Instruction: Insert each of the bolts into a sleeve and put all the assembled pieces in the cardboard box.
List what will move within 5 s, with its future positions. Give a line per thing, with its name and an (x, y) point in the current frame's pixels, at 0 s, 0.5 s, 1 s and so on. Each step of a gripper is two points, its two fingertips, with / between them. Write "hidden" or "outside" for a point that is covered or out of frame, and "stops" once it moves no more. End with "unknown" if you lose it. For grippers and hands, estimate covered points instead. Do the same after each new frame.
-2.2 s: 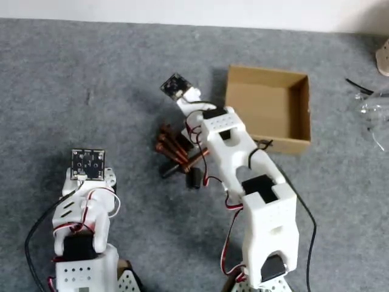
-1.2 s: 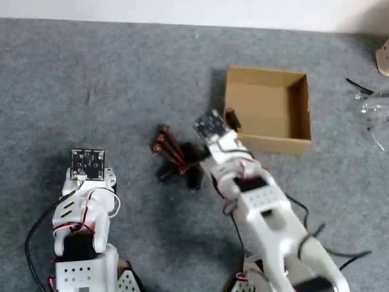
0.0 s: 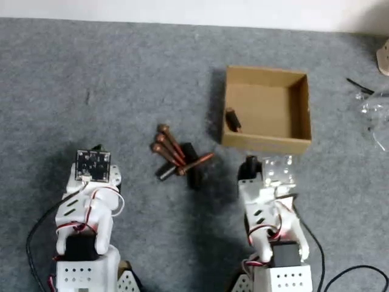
copper bolt: (173, 141) (173, 141) (173, 141) (173, 141) (173, 141) (173, 141) (173, 141) (171, 142) (165, 145) (157, 151) (152, 151)
copper bolt: (171, 150) (171, 150) (171, 150) (171, 150) (171, 150) (169, 152) (167, 157) (165, 160) (163, 163) (159, 173) (156, 173)
copper bolt: (167, 156) (167, 156) (167, 156) (167, 156) (167, 156) (166, 158) (163, 162) (161, 165) (160, 168) (161, 177) (161, 180)
black sleeve: (252, 165) (246, 165) (246, 165) (246, 164) (246, 163) (246, 163) (246, 163) (246, 163) (246, 163) (245, 163) (241, 164)
black sleeve: (167, 171) (167, 171) (167, 171) (167, 171) (167, 171) (166, 173) (166, 176) (165, 178) (164, 180) (162, 185) (160, 187)
left gripper: (99, 145)/(103, 147) (102, 156)/(113, 158) (137, 143)/(145, 153) (145, 143)/(157, 148) (154, 143)/(169, 143) (156, 144)/(173, 139) (155, 144)/(172, 137) (157, 143)/(171, 136) (159, 143)/(167, 139) (152, 147)/(161, 144) (146, 147)/(155, 145)
right gripper: (245, 163)/(258, 163) (239, 164)/(253, 163) (239, 164)/(253, 163) (239, 164)/(253, 163) (239, 163)/(253, 162) (239, 163)/(253, 162) (239, 163)/(253, 162) (239, 163)/(253, 162) (239, 163)/(252, 162) (238, 163)/(251, 162) (234, 165)/(247, 162)

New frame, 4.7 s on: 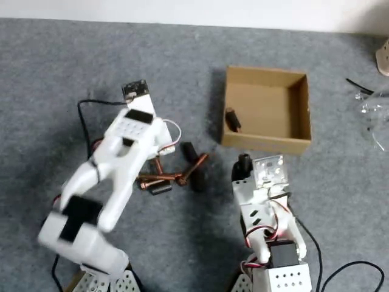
copper bolt: (154, 153) (150, 150) (145, 142) (138, 132) (152, 135) (170, 139) (177, 143) (183, 153) (185, 155) (197, 167) (219, 160)
black sleeve: (244, 164) (238, 164) (238, 164) (207, 163) (197, 163) (193, 164) (193, 164) (192, 164) (192, 165) (195, 165) (217, 156)
left gripper: (150, 149)/(158, 147) (143, 145)/(153, 144) (139, 140)/(150, 137) (134, 131)/(144, 127) (149, 134)/(159, 130) (166, 137)/(176, 134) (172, 140)/(182, 137) (177, 149)/(187, 146) (179, 151)/(190, 148) (150, 135)/(172, 130) (132, 132)/(158, 127)
right gripper: (238, 164)/(251, 162) (232, 165)/(245, 162) (232, 165)/(245, 162) (200, 164)/(212, 157) (189, 164)/(202, 156) (186, 164)/(199, 156) (186, 165)/(199, 157) (185, 167)/(198, 158) (185, 167)/(198, 159) (188, 166)/(201, 157) (209, 156)/(223, 148)

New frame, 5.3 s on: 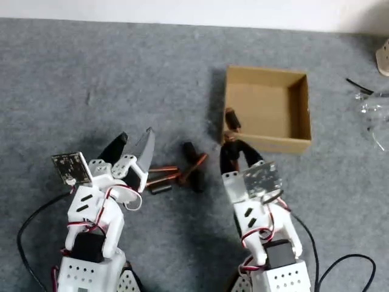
copper bolt: (233, 154) (237, 151) (252, 149) (251, 130) (251, 110) (249, 114) (250, 121) (251, 123) stops
black sleeve: (232, 149) (236, 147) (252, 145) (251, 126) (249, 107) (247, 110) hidden (248, 122) stops
left gripper: (125, 133)/(151, 128) (110, 142)/(133, 138) (96, 145)/(100, 147) (93, 151)/(97, 152) (90, 157)/(94, 157) stops
right gripper: (224, 148)/(238, 142) (229, 145)/(243, 141) (245, 143)/(259, 139) (244, 126)/(257, 122) (243, 108)/(256, 104) (241, 113)/(253, 108) (239, 119)/(256, 113) (210, 140)/(229, 130) (192, 151)/(211, 141) (186, 155)/(204, 144) (180, 159)/(197, 147)

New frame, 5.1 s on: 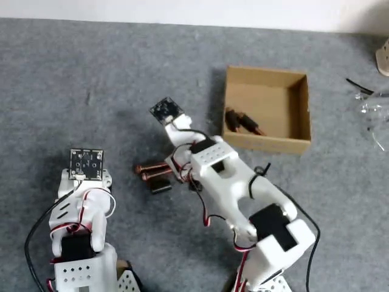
left gripper: (89, 158)/(93, 158) (89, 158)/(93, 158) (89, 158)/(93, 158) (90, 158)/(93, 158) (93, 158)/(97, 158) (98, 162)/(103, 162) (105, 159)/(114, 158) (124, 161)/(136, 159) (147, 171)/(163, 167) (147, 173)/(161, 165) (147, 175)/(160, 164)
right gripper: (179, 159)/(195, 147) (183, 157)/(197, 148) (186, 156)/(196, 150) (189, 157)/(200, 151) (193, 159)/(203, 152) (194, 159)/(205, 152) (196, 157)/(207, 150) (197, 155)/(208, 148) stops

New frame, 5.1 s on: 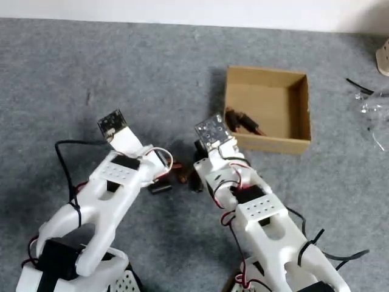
copper bolt: (156, 164) (155, 161) (155, 157) (154, 153) stops
copper bolt: (161, 171) (158, 170) (154, 170) (151, 169) (143, 172) (134, 175) (129, 171) (128, 161) (126, 147) (130, 131) (146, 133)
black sleeve: (202, 150) (202, 150) (202, 150) (202, 150) (202, 149) (202, 149) (202, 149) (203, 149) (194, 159) (179, 174) (177, 177)
black sleeve: (160, 187) (160, 187) (160, 187) (160, 187) (156, 199) (152, 211) (150, 218) stops
left gripper: (147, 176)/(159, 164) (144, 173)/(155, 163) (142, 171)/(150, 162) (139, 169)/(145, 162) (132, 168)/(139, 162) (125, 167)/(133, 162) (120, 162)/(128, 158) (118, 152)/(127, 148) (114, 138)/(124, 133) (116, 124)/(126, 118) (131, 126)/(142, 119)
right gripper: (197, 154)/(208, 147) (197, 154)/(208, 146) (197, 154)/(208, 146) (197, 153)/(208, 146) (197, 153)/(208, 146) (197, 153)/(208, 146) (197, 152)/(208, 145) (197, 153)/(209, 145) (188, 163)/(200, 155) (173, 179)/(185, 168) (171, 181)/(183, 170)

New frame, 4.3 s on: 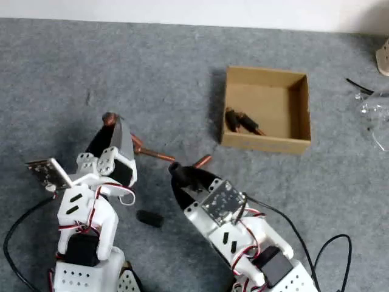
copper bolt: (123, 130) (139, 132) (155, 134) (158, 140) (163, 147) (171, 154) (180, 165) (189, 176) (190, 178) (193, 172) (196, 166)
black sleeve: (180, 173) (178, 176) (176, 178) (182, 172) (182, 172) (183, 172) (184, 173) (185, 173) (186, 174) (190, 168) (194, 163)
left gripper: (109, 123)/(119, 117) (125, 125)/(135, 119) (140, 127)/(151, 120) (144, 131)/(155, 125) (150, 137)/(161, 132) (158, 144)/(169, 139) (168, 154)/(180, 151) (169, 158)/(187, 156) (138, 141)/(175, 140) (121, 141)/(145, 141) (105, 140)/(114, 141)
right gripper: (174, 178)/(185, 167) (172, 180)/(184, 169) (170, 183)/(182, 172) (176, 177)/(187, 166) (176, 178)/(188, 166) (176, 178)/(188, 167) (178, 178)/(190, 168) (178, 179)/(191, 168) (178, 176)/(191, 166) (182, 170)/(195, 161) (186, 164)/(200, 155)

